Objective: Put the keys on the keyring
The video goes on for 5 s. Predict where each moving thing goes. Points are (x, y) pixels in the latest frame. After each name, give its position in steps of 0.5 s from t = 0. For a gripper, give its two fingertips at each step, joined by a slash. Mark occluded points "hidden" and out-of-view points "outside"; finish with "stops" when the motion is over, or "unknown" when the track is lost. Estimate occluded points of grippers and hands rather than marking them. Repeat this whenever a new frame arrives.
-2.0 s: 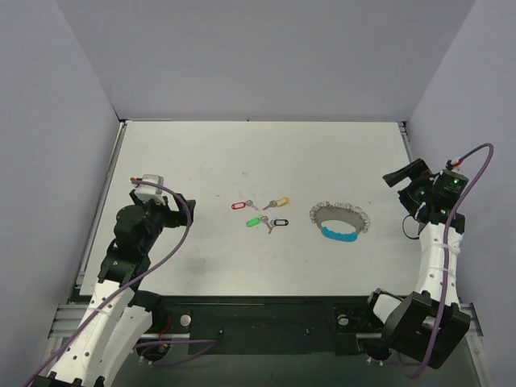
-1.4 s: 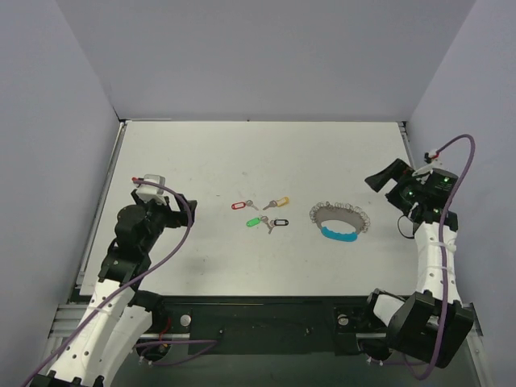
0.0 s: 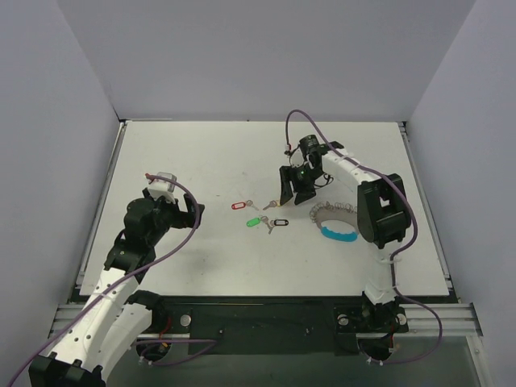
key with yellow tag: (277, 203) (277, 203) (276, 203) (276, 203) (275, 203) (289, 196) (304, 209) (301, 234) (290, 229) stops
robot's left gripper: (177, 201)/(203, 205) (177, 201)/(202, 205) (177, 201)/(202, 205) (179, 200)/(203, 205) (179, 201)/(203, 205) (194, 197)/(214, 200) (257, 218)/(263, 223) (286, 252)/(287, 256) (291, 247)/(293, 250) (285, 237)/(287, 240) (286, 233)/(289, 235)
robot's right gripper: (282, 204)/(295, 204) (279, 202)/(290, 203) (278, 200)/(286, 202) (278, 196)/(285, 199) (278, 198)/(281, 199) (290, 184)/(291, 185) (299, 201)/(300, 199) (296, 226)/(296, 225) (289, 216)/(290, 215) (289, 213)/(290, 212) (289, 212)/(289, 211)

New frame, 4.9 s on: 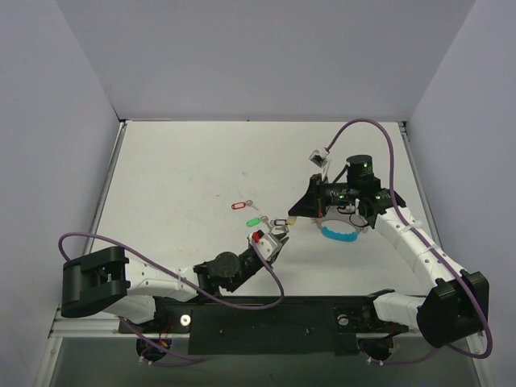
key with yellow tag: (289, 225) (290, 226) (290, 226) (289, 226) (284, 223) (285, 233) (289, 247) (293, 257) stops
robot's left gripper: (286, 234)/(288, 237) (286, 229)/(289, 232) (286, 226)/(290, 229) (289, 226)/(289, 226) (284, 226)/(284, 226) (275, 239)/(275, 239) (285, 256)/(285, 256) (294, 258)/(294, 258) stops
robot's right gripper: (289, 212)/(289, 211) (289, 212)/(289, 211) (289, 212)/(289, 211) (288, 212)/(289, 211) (293, 216)/(294, 215) (305, 247)/(306, 227) (311, 269)/(304, 253) (306, 265)/(300, 253) (299, 259)/(297, 252) stops

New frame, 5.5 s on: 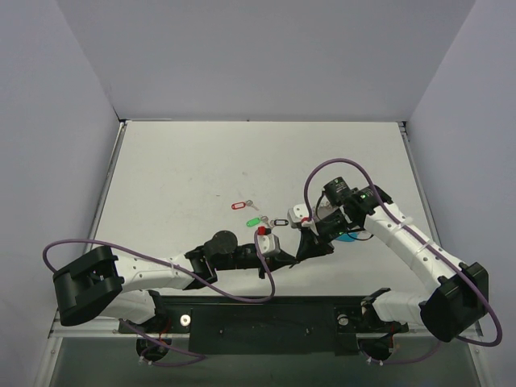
key with yellow tag: (294, 262) (297, 262) (307, 259) (323, 265) (328, 264) (320, 259) stops
robot's left gripper: (296, 260)/(296, 260) (294, 258)/(294, 260) (278, 246)/(282, 257) (238, 227)/(249, 246) (231, 233)/(241, 253) (230, 232)/(240, 252) (230, 232)/(240, 252) (227, 228)/(240, 247) (222, 222)/(237, 240) stops
robot's right gripper: (297, 260)/(296, 258) (297, 260)/(296, 257) (302, 256)/(301, 253) (336, 263)/(336, 260) (326, 257)/(327, 255) (315, 254)/(316, 252) (313, 253)/(317, 246) (340, 208)/(353, 202) (346, 197)/(355, 194) (349, 203)/(355, 201) (352, 206)/(357, 205)

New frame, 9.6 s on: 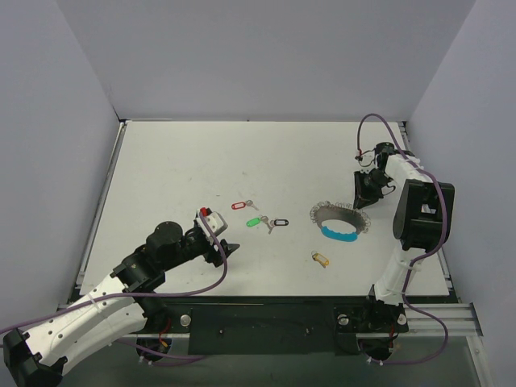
large metal keyring with blue handle: (340, 221) (340, 221) (340, 221) (343, 217) (356, 193) (319, 233) (299, 252) (290, 257) (285, 256) stops
robot's left gripper: (226, 225)/(239, 245) (226, 226)/(239, 245) (226, 225)/(239, 245) (226, 226)/(239, 245) (223, 221)/(237, 241) (241, 221)/(249, 238) (259, 245)/(265, 261) (266, 242)/(272, 256) (268, 242)/(273, 252) (273, 246)/(277, 255) (260, 247)/(266, 257)
robot's right gripper: (355, 208)/(359, 208) (356, 209)/(359, 209) (355, 211)/(357, 211) (360, 203)/(362, 203) (361, 178)/(363, 177) (315, 211)/(315, 208) (292, 239)/(291, 236) (286, 247)/(285, 244) stops

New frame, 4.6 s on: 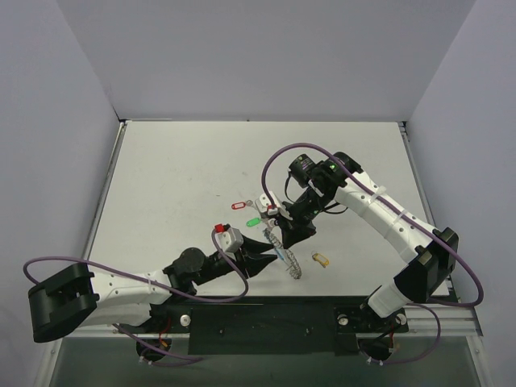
robot's left gripper: (273, 246)/(277, 255) (254, 245)/(261, 255) (258, 245)/(262, 253) (274, 250)/(278, 259) (277, 248)/(281, 257) (279, 247)/(281, 253) (271, 249)/(272, 253) (278, 249)/(280, 254) (281, 246)/(283, 252) stops

